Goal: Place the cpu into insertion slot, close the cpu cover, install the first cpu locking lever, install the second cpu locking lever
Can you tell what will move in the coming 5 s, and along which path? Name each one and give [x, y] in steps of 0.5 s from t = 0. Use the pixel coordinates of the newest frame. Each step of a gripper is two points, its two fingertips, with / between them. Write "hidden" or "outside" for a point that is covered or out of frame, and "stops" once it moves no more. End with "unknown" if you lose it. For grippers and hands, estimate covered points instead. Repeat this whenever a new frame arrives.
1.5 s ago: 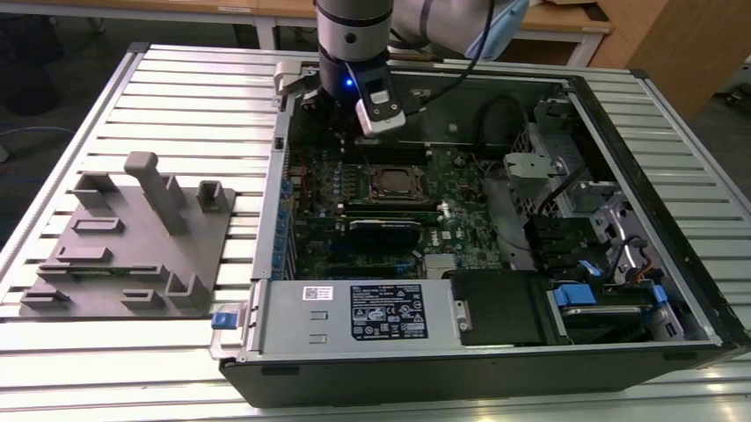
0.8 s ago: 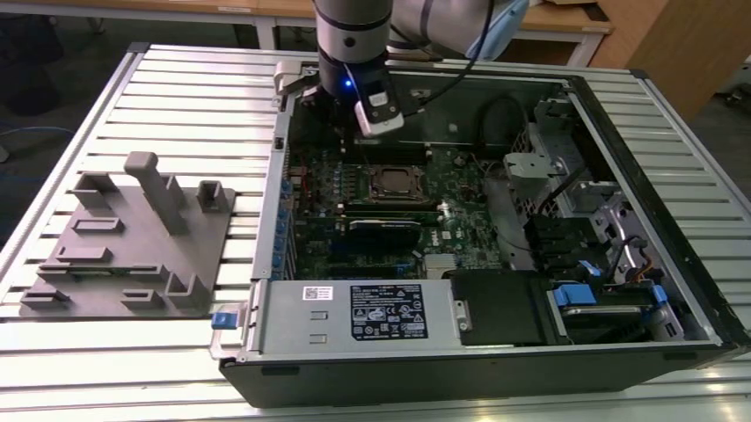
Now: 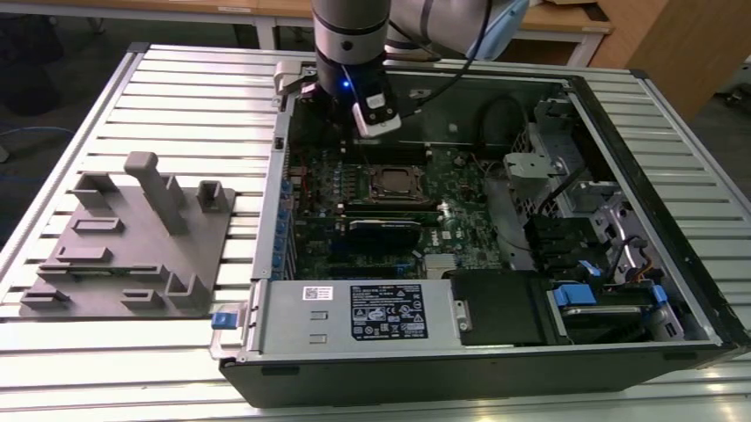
metal cpu locking lever: [363, 149] [363, 149] [363, 149] [363, 149] [363, 149] [363, 149] [368, 150] [374, 151] [381, 153] [387, 154] [388, 155]
gripper: [349, 142]/[349, 142] [348, 140]/[348, 140] [349, 140]/[349, 140] [349, 140]/[349, 140] [352, 140]/[351, 140] [352, 140]/[351, 140] [353, 140]/[353, 140] [359, 140]/[358, 140] [367, 141]/[367, 141] [377, 141]/[377, 141] [378, 141]/[378, 141]

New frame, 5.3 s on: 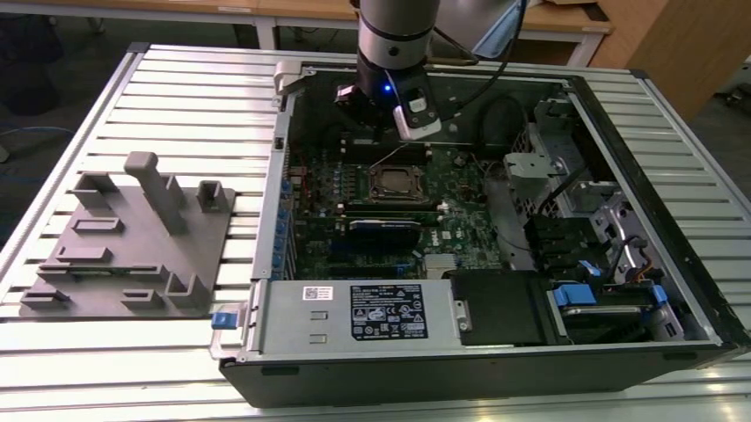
gripper: [378, 142]/[378, 142] [379, 144]/[379, 144] [382, 146]/[382, 146] [385, 149]/[385, 149] [389, 151]/[389, 151] [392, 152]/[391, 152] [393, 154]/[392, 154] stops

